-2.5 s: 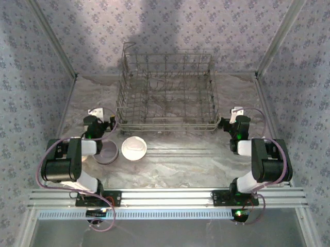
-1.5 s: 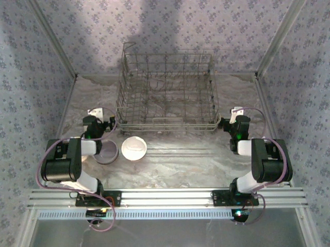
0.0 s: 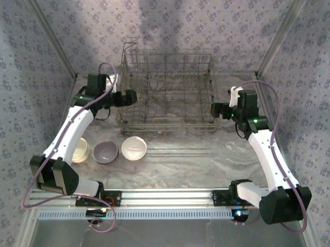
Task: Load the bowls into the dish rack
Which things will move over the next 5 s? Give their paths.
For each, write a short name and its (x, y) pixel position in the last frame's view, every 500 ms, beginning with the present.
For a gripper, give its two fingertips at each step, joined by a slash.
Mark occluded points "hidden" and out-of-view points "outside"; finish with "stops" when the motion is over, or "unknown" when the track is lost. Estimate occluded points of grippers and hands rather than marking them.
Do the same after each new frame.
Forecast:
wire dish rack: (168, 91) (187, 90) (201, 93) (208, 95) (208, 95) (208, 95) (209, 95) (211, 96) (213, 97) (214, 99) (214, 100)
robot's left gripper: (119, 100)/(136, 97) (145, 105)/(162, 107) (173, 113)/(190, 118) (174, 107)/(193, 113) (158, 85)/(176, 87) (169, 88)/(182, 87) (173, 94)/(181, 93) (176, 99)/(183, 99) (180, 104)/(188, 104) (179, 107)/(194, 108) (178, 103)/(193, 105)
robot's right gripper: (214, 107)/(233, 106) (217, 108)/(237, 108) (233, 107)/(253, 113) (245, 115)/(260, 129) (245, 117)/(258, 132) (245, 116)/(259, 131) (245, 115)/(260, 130) (248, 115)/(263, 129) (253, 115)/(268, 129) (252, 109)/(269, 122) (252, 107)/(269, 119)

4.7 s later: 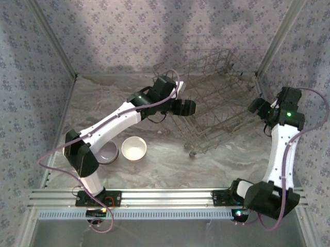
orange bowl with white inside: (134, 148) (134, 148) (134, 148) (134, 148) (134, 148) (134, 148) (134, 148) (135, 148) (137, 145) (139, 141) (141, 121)
robot's left gripper: (179, 108)/(194, 109) (173, 101)/(188, 104) (114, 110)/(126, 111) (118, 140)/(128, 140) (123, 142)/(130, 143) (124, 141)/(129, 141) (122, 142)/(128, 143) (124, 143)/(127, 144) (126, 143)/(126, 143) (128, 141)/(128, 141) (128, 126)/(128, 126)
robot's right gripper: (254, 107)/(272, 120) (247, 106)/(264, 117) (223, 97)/(241, 101) (206, 95)/(221, 95) (203, 97)/(217, 95) stops

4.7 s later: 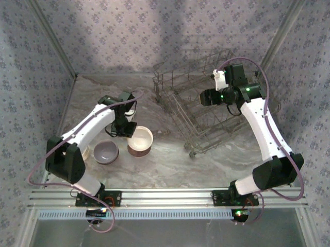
orange bowl with white inside: (140, 138) (142, 109) (153, 97) (162, 87) (164, 88) (168, 89) hidden hidden hidden hidden hidden
robot's left gripper: (128, 137)/(128, 137) (129, 109)/(129, 109) (141, 86)/(141, 86) (147, 84)/(148, 84) (148, 86)/(149, 86) (154, 88)/(154, 88) (155, 79)/(168, 81) (134, 75)/(146, 75) (134, 77)/(145, 77) (133, 77)/(143, 76) (131, 77)/(141, 76)
robot's right gripper: (203, 99)/(216, 97) (201, 89)/(214, 87) (172, 85)/(183, 79) (168, 89)/(177, 84) (172, 87)/(177, 85) (179, 85)/(180, 84) (193, 81)/(194, 81) (243, 67)/(244, 67) (263, 75)/(264, 75) (264, 73)/(264, 73) (264, 71)/(265, 71)

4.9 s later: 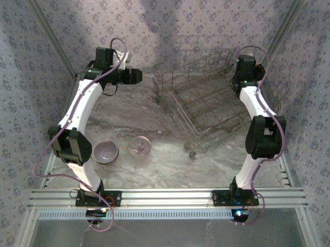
robot's right gripper: (263, 71)/(263, 71) (265, 77)/(266, 77) (266, 77)/(267, 76) (267, 81)/(268, 80) (265, 80)/(265, 80) (264, 82)/(265, 81) (264, 80)/(265, 80) (263, 81)/(264, 80) (261, 84)/(262, 83) stops

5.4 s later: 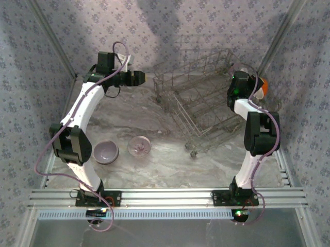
orange bowl with white inside: (258, 88) (257, 84) (257, 82) (254, 87) (253, 90) (253, 92) (252, 94) (252, 95) (251, 98) (251, 101) hidden
robot's right gripper: (262, 83)/(263, 82) (261, 78)/(262, 77) (260, 74)/(261, 74) (258, 82)/(258, 81) (257, 85)/(257, 85) (257, 88)/(257, 88) (256, 89)/(257, 88) (256, 90)/(256, 89) (254, 97)/(256, 95) (256, 99)/(261, 95) (255, 99)/(266, 93)

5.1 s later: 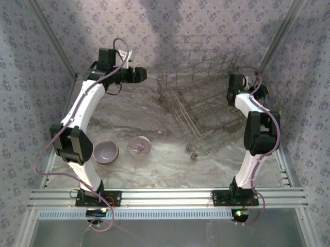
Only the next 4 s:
wire dish rack: (219, 102) (219, 102) (219, 102) (218, 102) (217, 101) (216, 101) (214, 101) (210, 101) (209, 101)
orange bowl with white inside: hidden hidden (250, 101) (249, 100) (248, 99) (246, 99) (244, 99) (241, 100) (240, 100)
robot's left gripper: (138, 75)/(147, 75) (141, 74)/(151, 73) (143, 73)/(153, 72) (147, 72)/(157, 71) (148, 73)/(158, 72) (148, 72)/(158, 71) (155, 80)/(164, 79) (157, 83)/(167, 81) (157, 83)/(166, 82)
robot's right gripper: (255, 99)/(266, 93) (254, 99)/(268, 93) (253, 99)/(268, 93) (252, 99)/(267, 93) (249, 98)/(263, 92) (248, 97)/(262, 92) (245, 98)/(259, 93) (241, 99)/(256, 93) (240, 99)/(257, 92)

